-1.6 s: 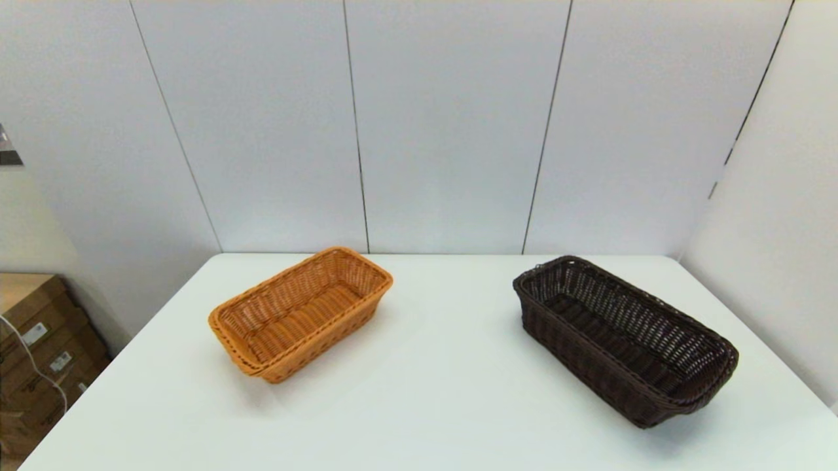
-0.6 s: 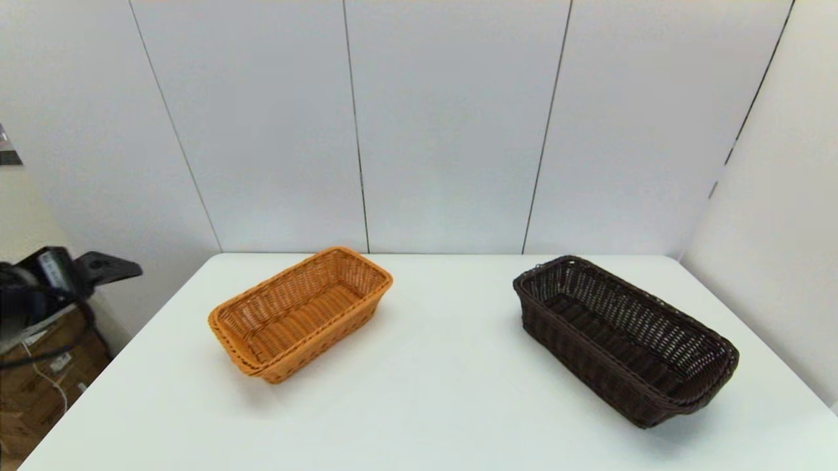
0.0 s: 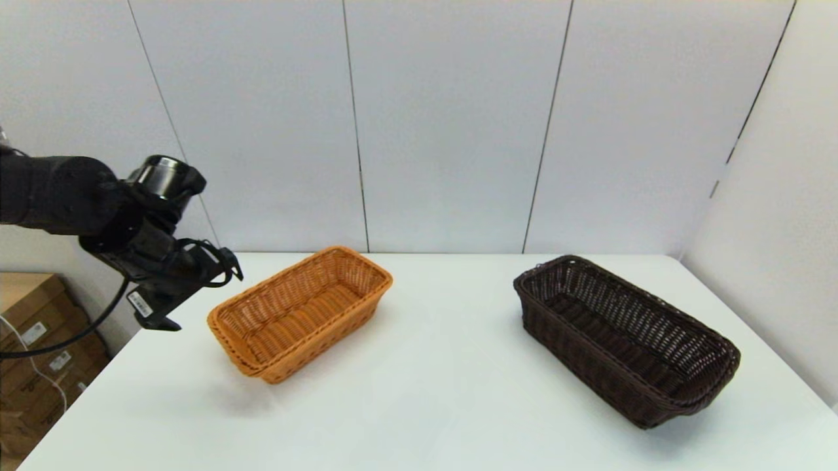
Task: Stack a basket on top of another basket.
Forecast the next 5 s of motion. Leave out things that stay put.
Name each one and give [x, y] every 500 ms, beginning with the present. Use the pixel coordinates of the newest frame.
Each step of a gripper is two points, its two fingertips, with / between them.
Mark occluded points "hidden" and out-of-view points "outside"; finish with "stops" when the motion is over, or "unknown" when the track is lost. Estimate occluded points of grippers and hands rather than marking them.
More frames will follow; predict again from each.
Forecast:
orange wicker basket: [302, 314] [302, 314] [302, 314] [305, 312] [314, 309] [341, 316] [389, 332] [422, 351] [425, 376] [427, 401] [427, 403]
robot's left gripper: [184, 327]/[240, 282] [211, 363]/[264, 321] [222, 380]/[270, 344] [247, 365]/[259, 356] [251, 364]/[259, 358] [266, 336]/[273, 330] [289, 334]/[296, 328] [327, 379]/[335, 378] [332, 399]/[340, 398] [330, 404]/[342, 403] [313, 400]/[355, 394]

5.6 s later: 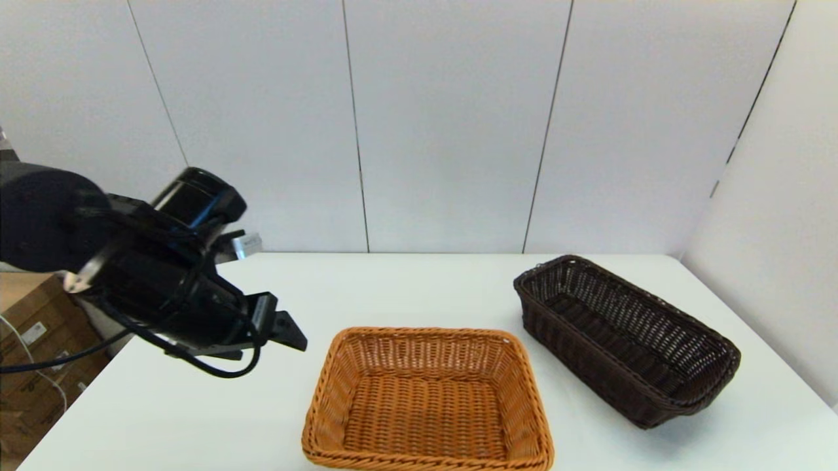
robot's left gripper: [238, 357]/[300, 349] [70, 378]/[161, 371] outside outside outside outside outside stops
robot's right gripper: outside outside outside outside outside outside outside outside [724, 331]/[820, 372] [675, 346]/[759, 393] [660, 367]/[734, 415]

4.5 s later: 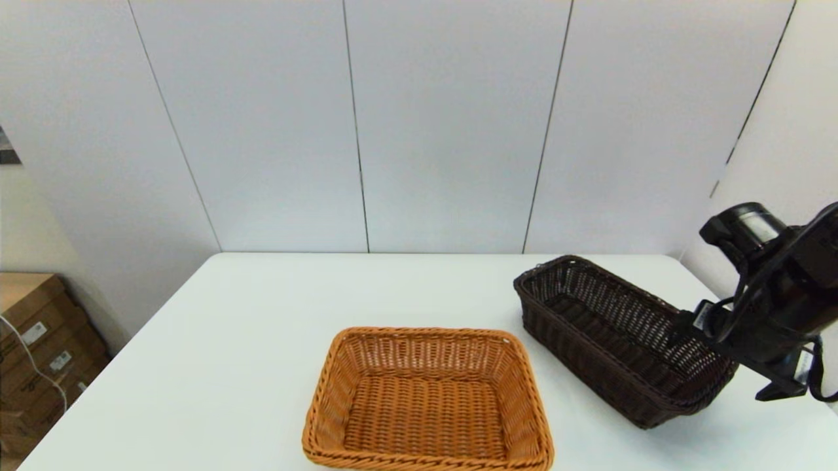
dark brown wicker basket: [623, 340] [623, 340] [622, 338] [621, 335] [639, 330] [662, 304] [646, 314] [626, 326] [554, 344] [473, 363] [441, 364]
robot's right gripper: [674, 348]/[757, 395] [660, 367]/[734, 415] [678, 388]/[709, 410] [689, 389]/[698, 396] [701, 373]/[709, 381] [718, 353]/[725, 362] [730, 345]/[738, 354] [720, 357]/[730, 365] [652, 366]/[662, 372] [570, 363]/[580, 367] [536, 362]/[545, 365]

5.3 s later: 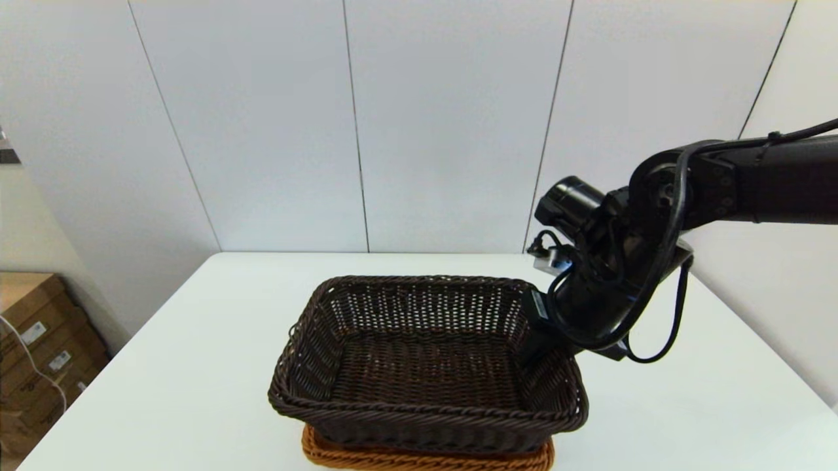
dark brown wicker basket: [428, 365] [417, 370] [410, 370] [408, 367] [423, 356] [434, 364] [437, 375] stops
robot's right gripper: [525, 364]/[535, 368] [516, 370]/[525, 373] [507, 372]/[516, 375] [502, 371]/[511, 374] [512, 360]/[520, 363] [520, 366]/[528, 369] [523, 378]/[531, 381] [511, 366]/[547, 377] [523, 314]/[572, 337] [654, 271]/[700, 311] outside

